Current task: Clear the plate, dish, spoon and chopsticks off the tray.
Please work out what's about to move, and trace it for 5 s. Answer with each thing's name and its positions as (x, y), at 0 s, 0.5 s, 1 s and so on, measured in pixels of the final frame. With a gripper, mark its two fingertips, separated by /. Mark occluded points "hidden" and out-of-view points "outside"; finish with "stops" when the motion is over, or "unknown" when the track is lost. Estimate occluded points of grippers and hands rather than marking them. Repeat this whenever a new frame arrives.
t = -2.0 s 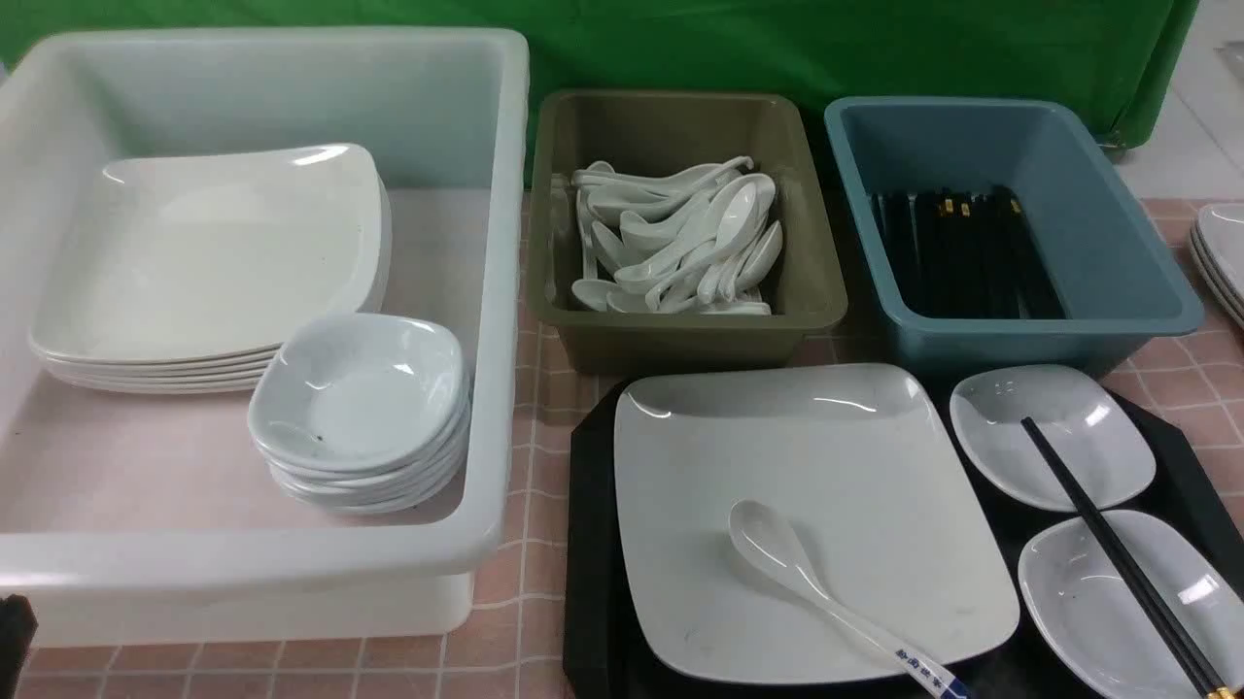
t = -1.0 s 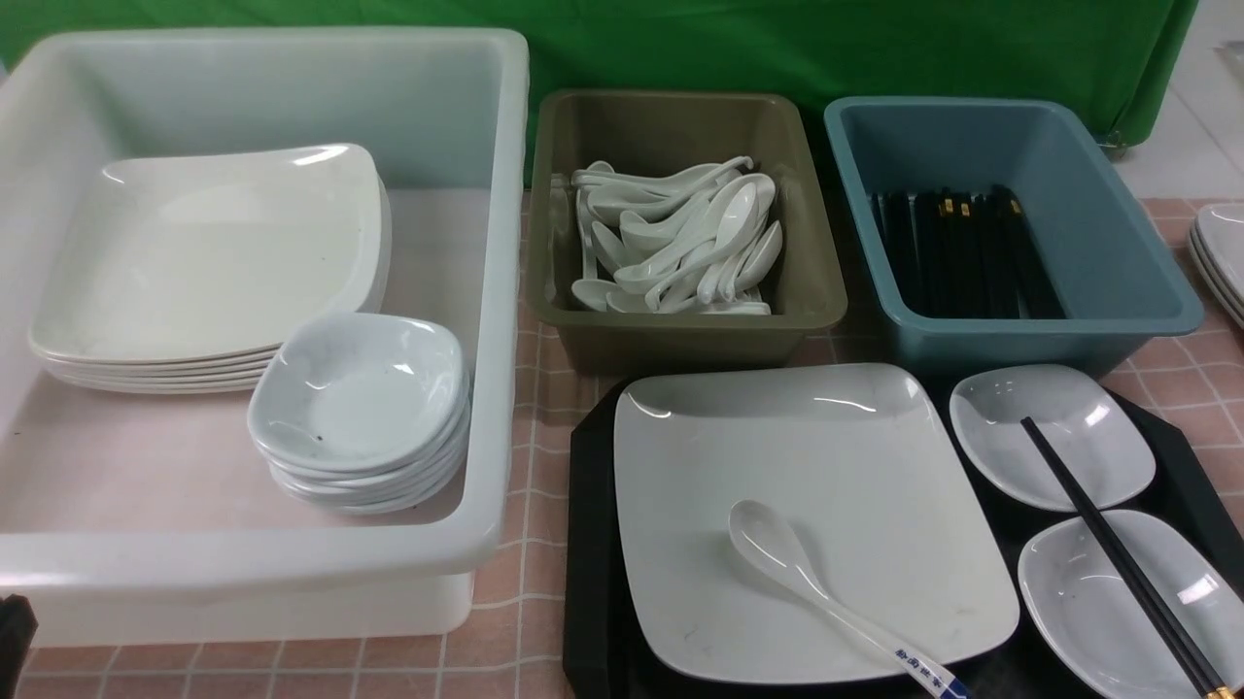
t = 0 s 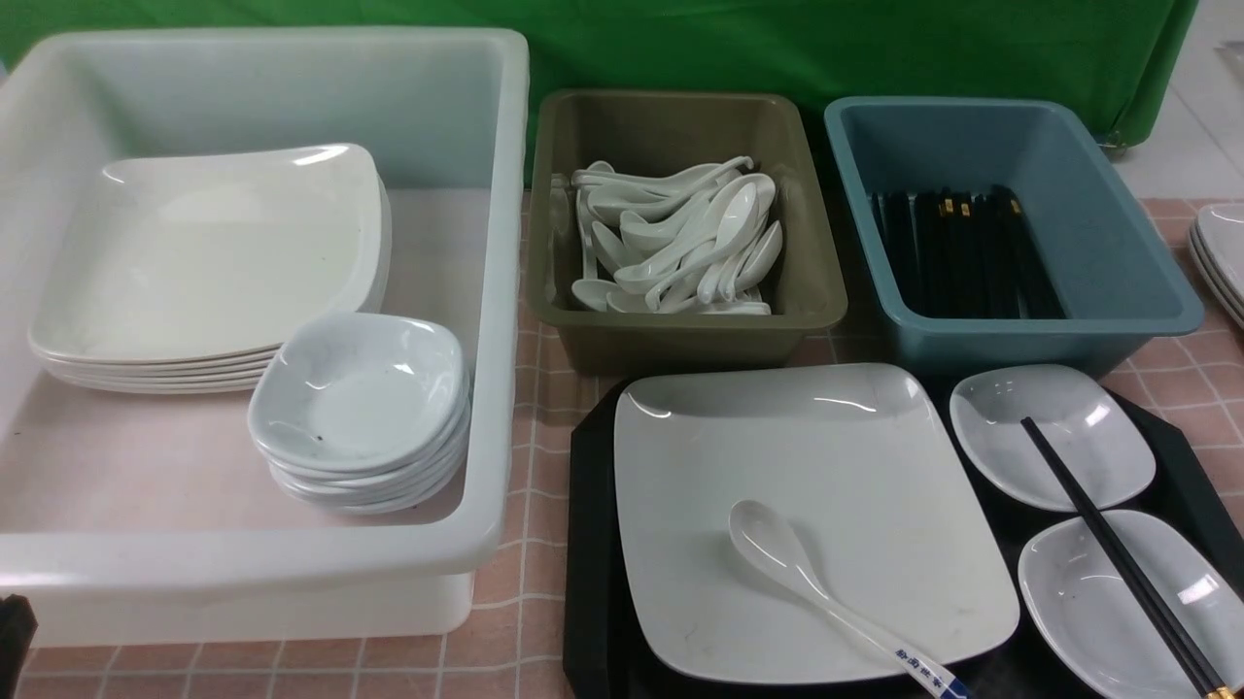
black chopsticks: (1131, 563) (1131, 563) (1131, 563) (1131, 563) (1131, 563) (1130, 514) (1146, 258) (1056, 138) (964, 250) stops
robot's right gripper: outside outside outside (1151, 569)/(1216, 555) (1112, 609)/(1177, 592) (1148, 624)/(1173, 618) (1151, 299)/(1180, 297) (1016, 100)/(1038, 103) (998, 197)/(1048, 197) (1034, 399)/(1039, 399) outside/(883, 646)

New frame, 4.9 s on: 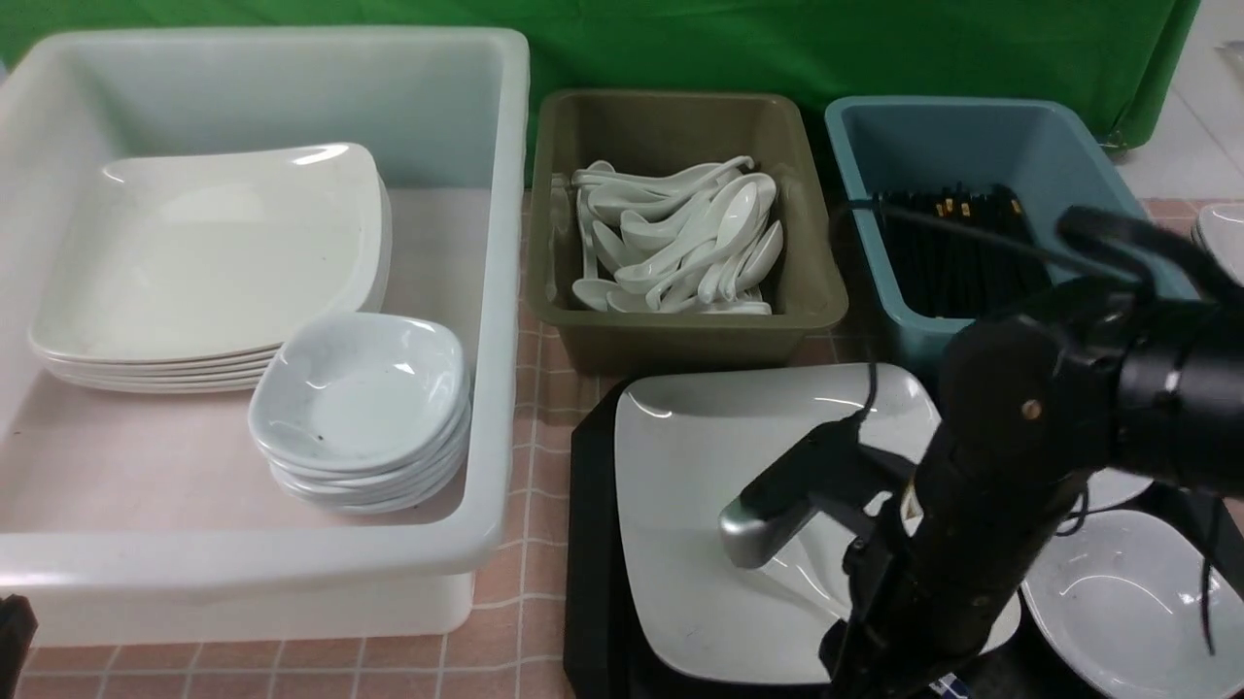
white spoon with blue markings: (836, 592) (816, 598) (828, 588) (802, 475) (718, 219) (700, 246) (690, 262) stops
robot's left gripper: (7, 614)/(13, 615) (7, 614)/(13, 615) (7, 614)/(13, 615) (7, 614)/(13, 615) (7, 614)/(13, 615) (7, 614)/(13, 615) (7, 614)/(13, 615) (7, 614)/(13, 615) (7, 614)/(13, 615) (24, 579)/(27, 577) (24, 573)/(25, 571)
robot's right gripper: outside/(891, 665) (848, 666)/(898, 614) (866, 653)/(884, 635) (835, 553)/(856, 538) (717, 184)/(742, 176) (716, 108)/(757, 116) (873, 132)/(891, 126) (1178, 360)/(1184, 357) outside outside outside

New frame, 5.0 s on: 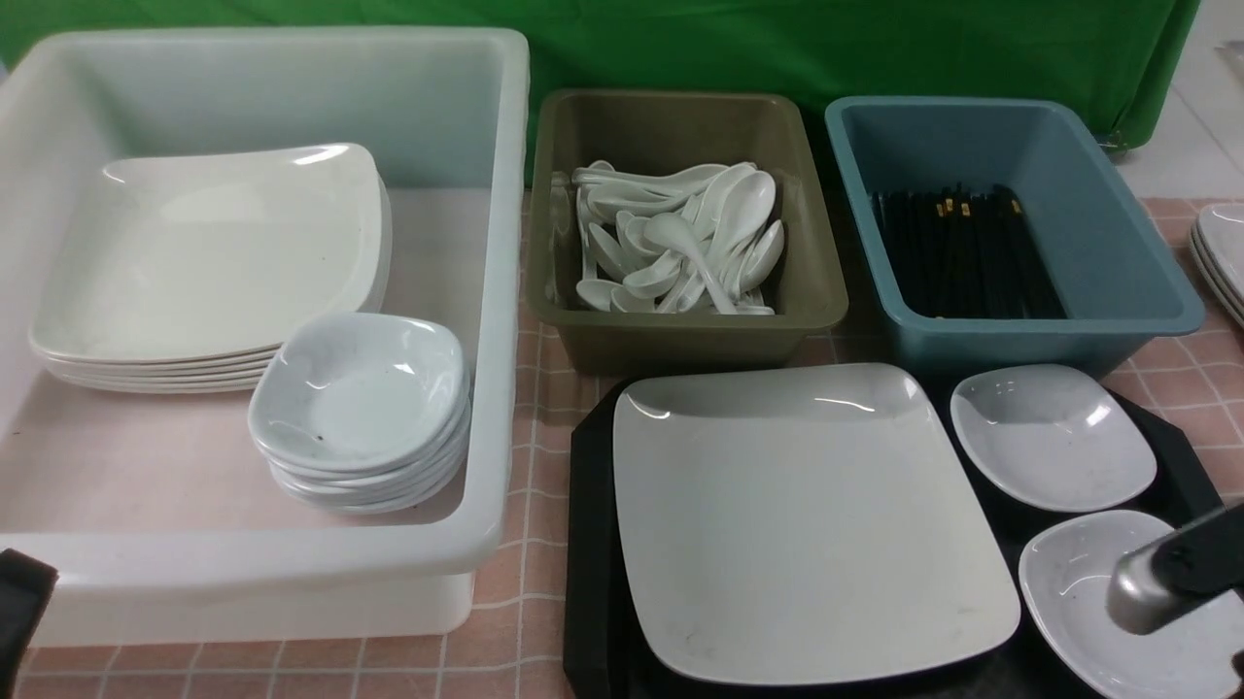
small white dish: (1137, 606) (1137, 606) (1153, 613) (1193, 608) (1047, 506) (612, 349) (372, 346) (359, 384) stops
robot's left gripper: (24, 573)/(25, 571) (48, 587)/(49, 585) (49, 588)/(50, 585) (49, 588)/(50, 585) (49, 588)/(50, 585) (45, 589)/(47, 587) (54, 595)/(56, 593) stops
robot's right gripper: outside outside/(1122, 661) (1081, 692)/(1105, 669) (1163, 693)/(1174, 684) (1146, 572)/(1158, 562) (652, 406)/(657, 393) (327, 377)/(329, 363) (359, 438)/(368, 380) (511, 316)/(522, 258) (1071, 212)/(1075, 207) (1094, 575)/(1139, 543)

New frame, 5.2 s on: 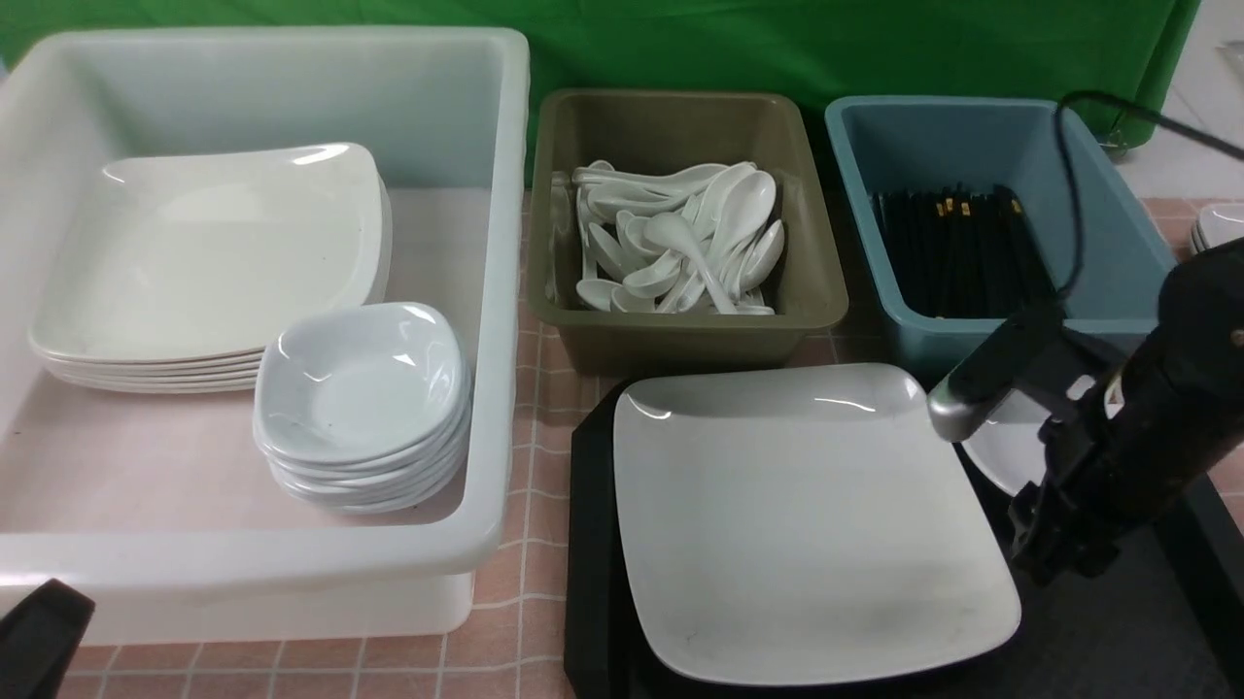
small white dish: (1052, 437) (1057, 434) (1040, 401) (771, 327) (351, 308) (354, 377) (354, 382) (354, 382) (354, 382) hidden (354, 382)
robot's left gripper: (62, 603)/(64, 601) (63, 605)/(65, 603) (63, 605)/(65, 603) (63, 605)/(65, 603) (63, 605)/(65, 603) (63, 605)/(65, 603) (89, 608)/(91, 606) (181, 427)/(184, 425) (477, 273)/(481, 271) outside (645, 662)/(730, 688)
robot's right gripper: (1030, 553)/(1072, 503) (1037, 549)/(1053, 487) (1054, 490)/(1059, 479) (706, 306)/(713, 293) (314, 377)/(320, 362) (310, 410)/(339, 344) (644, 225)/(647, 216) outside outside outside outside

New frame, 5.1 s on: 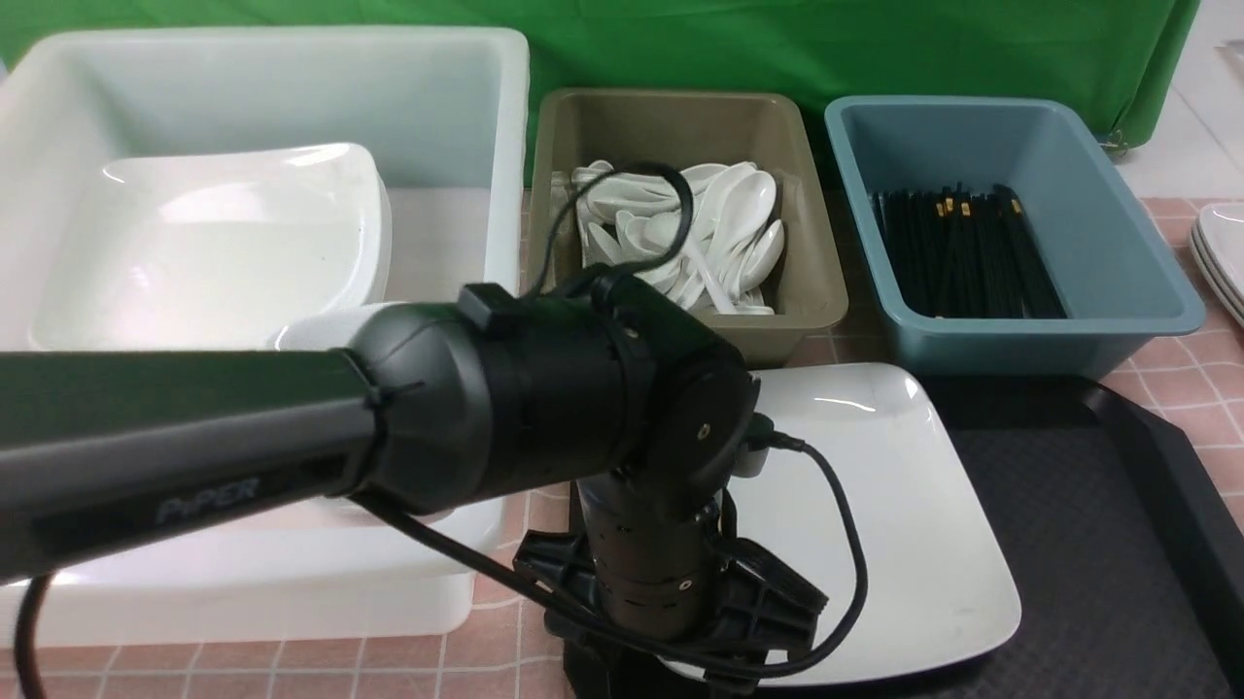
black chopsticks: (956, 256) (956, 256) (956, 256) (956, 256) (956, 256) (962, 255) (1006, 260) (1051, 273) stops
large white square plate: (809, 524) (852, 523) (919, 522) (961, 525) (990, 521) (1026, 520) (1045, 509) (989, 395) (570, 76) (208, 85) (180, 153)
blue plastic bin: (1007, 233) (1007, 233) (1007, 233) (1007, 233) (1007, 233) (1012, 232) (1041, 237) (1061, 249) stops
robot's left gripper: (629, 652)/(718, 679) (651, 672)/(739, 693) (768, 625)/(850, 643) (772, 627)/(851, 629) (818, 603)/(876, 596) (866, 588)/(880, 586) (907, 460)/(914, 459) (883, 402)/(889, 402) outside outside (12, 186)/(15, 184)

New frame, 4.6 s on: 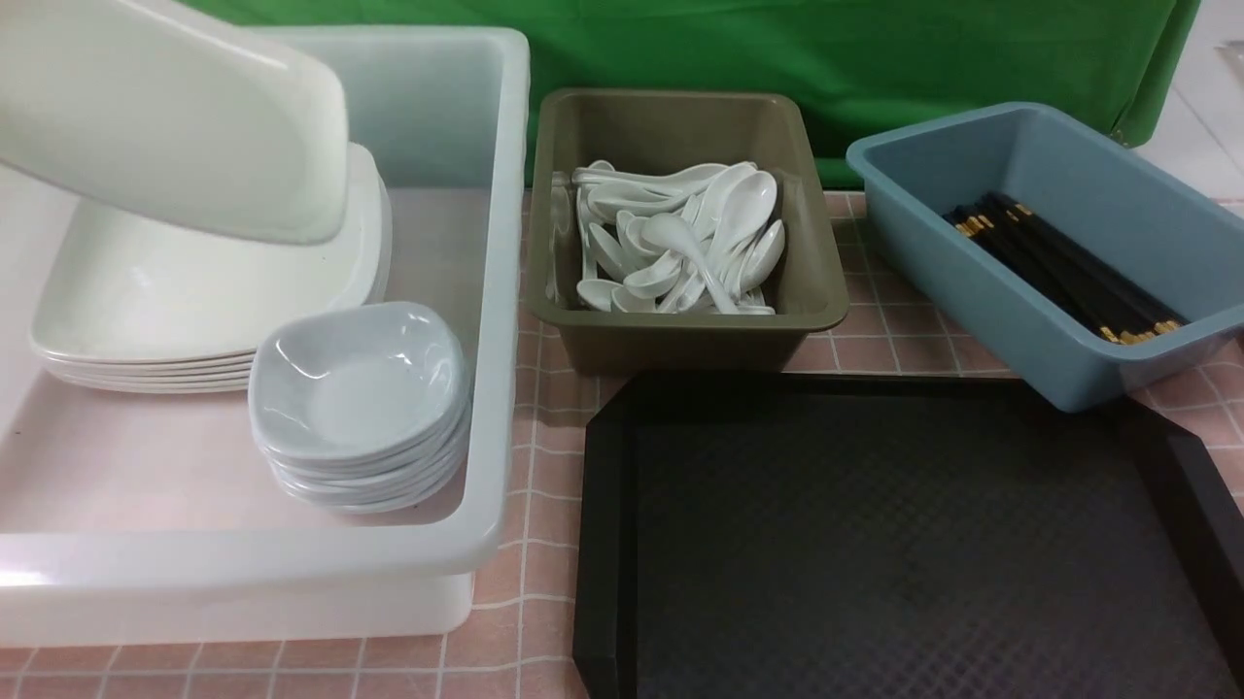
large white square plate: (155, 107) (186, 165) (203, 224) (206, 249) stops
robot's left gripper: outside (24, 203)/(26, 201) outside/(16, 192) (9, 194)/(17, 190) (44, 204)/(44, 204) (53, 182)/(53, 182) outside outside outside (250, 240)/(251, 240) (326, 326)/(326, 326)

